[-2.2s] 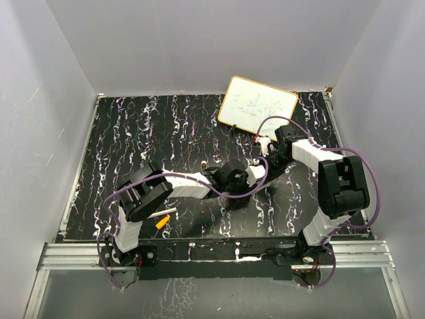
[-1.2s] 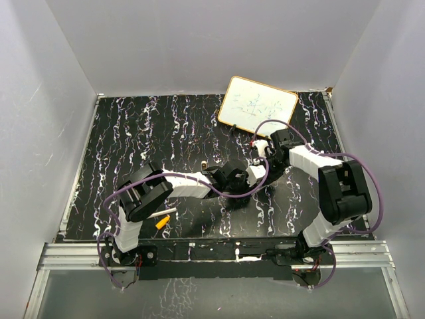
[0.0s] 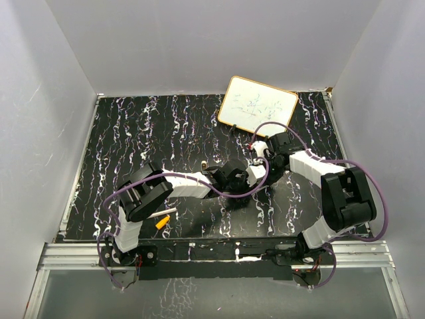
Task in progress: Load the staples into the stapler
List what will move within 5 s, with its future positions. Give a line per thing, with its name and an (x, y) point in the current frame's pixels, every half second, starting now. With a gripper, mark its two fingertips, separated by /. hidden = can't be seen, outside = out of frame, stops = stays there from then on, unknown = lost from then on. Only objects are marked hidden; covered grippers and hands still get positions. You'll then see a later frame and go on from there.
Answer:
robot's left gripper: (247, 190)/(250, 196) (247, 190)/(250, 196) (247, 190)/(250, 196) (247, 190)/(250, 196) (247, 190)/(250, 196) (250, 183)/(255, 193) (245, 177)/(253, 196) (232, 173)/(238, 192) (228, 174)/(234, 192) stops
robot's right gripper: (263, 184)/(266, 181) (264, 184)/(267, 181) (263, 185)/(266, 181) (264, 183)/(266, 181) (262, 177)/(264, 175) (269, 171)/(271, 169) (270, 169)/(272, 167) (264, 184)/(266, 182) (261, 193)/(264, 189) (262, 195)/(265, 190) (265, 197)/(267, 193)

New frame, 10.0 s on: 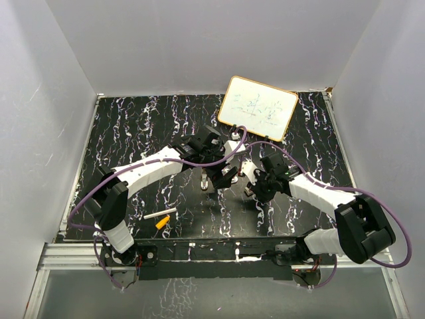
robot's left gripper: (223, 169)/(231, 186) (216, 161)/(225, 178) (190, 142)/(203, 153) (187, 138)/(200, 150) (187, 139)/(200, 151) (187, 139)/(200, 151) (186, 139)/(199, 151) stops
robot's right gripper: (258, 197)/(260, 194) (255, 192)/(257, 189) (243, 207)/(243, 203) (235, 207)/(236, 200) (234, 206)/(234, 200) (234, 206)/(235, 200) (237, 206)/(237, 200) (235, 206)/(236, 199) stops

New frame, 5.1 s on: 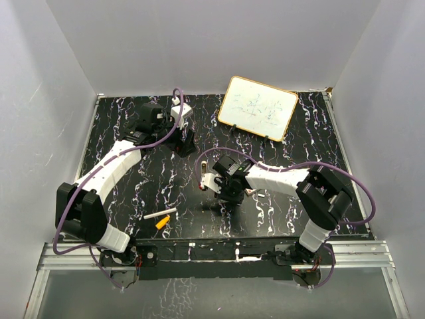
robot's left gripper: (183, 137)/(197, 149) (183, 137)/(197, 149) (183, 137)/(196, 149) (183, 137)/(196, 149) (182, 137)/(196, 149) (182, 137)/(196, 148) (182, 137)/(196, 148) (182, 137)/(196, 148) (181, 136)/(195, 148) (181, 135)/(194, 148) (210, 162)/(214, 180)
robot's right gripper: (233, 203)/(234, 200) (233, 206)/(234, 199) (233, 205)/(235, 198) (234, 203)/(235, 198) (234, 202)/(236, 198) (234, 202)/(236, 197) (234, 202)/(236, 197) (235, 203)/(237, 198) (238, 203)/(240, 200) (240, 190)/(241, 187) (257, 153)/(259, 151)

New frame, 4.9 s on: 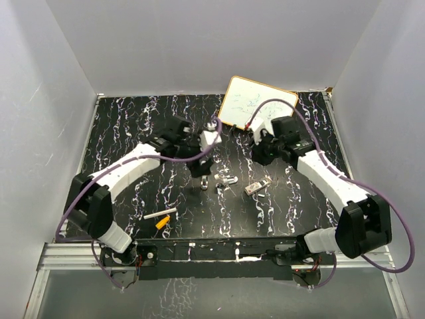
small silver stapler: (226, 181) (226, 181) (226, 181) (226, 181) (226, 181) (226, 181) (226, 183) (226, 187) hidden hidden (232, 189)
robot's left gripper: (205, 155)/(211, 173) (217, 169)/(219, 185) (220, 174)/(221, 182) (220, 175)/(219, 180) (223, 171)/(220, 185) (225, 176)/(223, 187) (226, 181)/(224, 188) (228, 189)/(224, 194) (242, 190)/(232, 197) (244, 185)/(230, 197) (188, 162)/(184, 182)
robot's right gripper: (252, 159)/(254, 156) (265, 152)/(267, 151) (265, 153)/(267, 151) (264, 155)/(267, 153) (264, 156)/(266, 154) (268, 154)/(270, 152) (269, 154)/(272, 152) (269, 154)/(272, 152) (270, 155)/(273, 154) (269, 158)/(271, 156) (236, 172)/(238, 169)

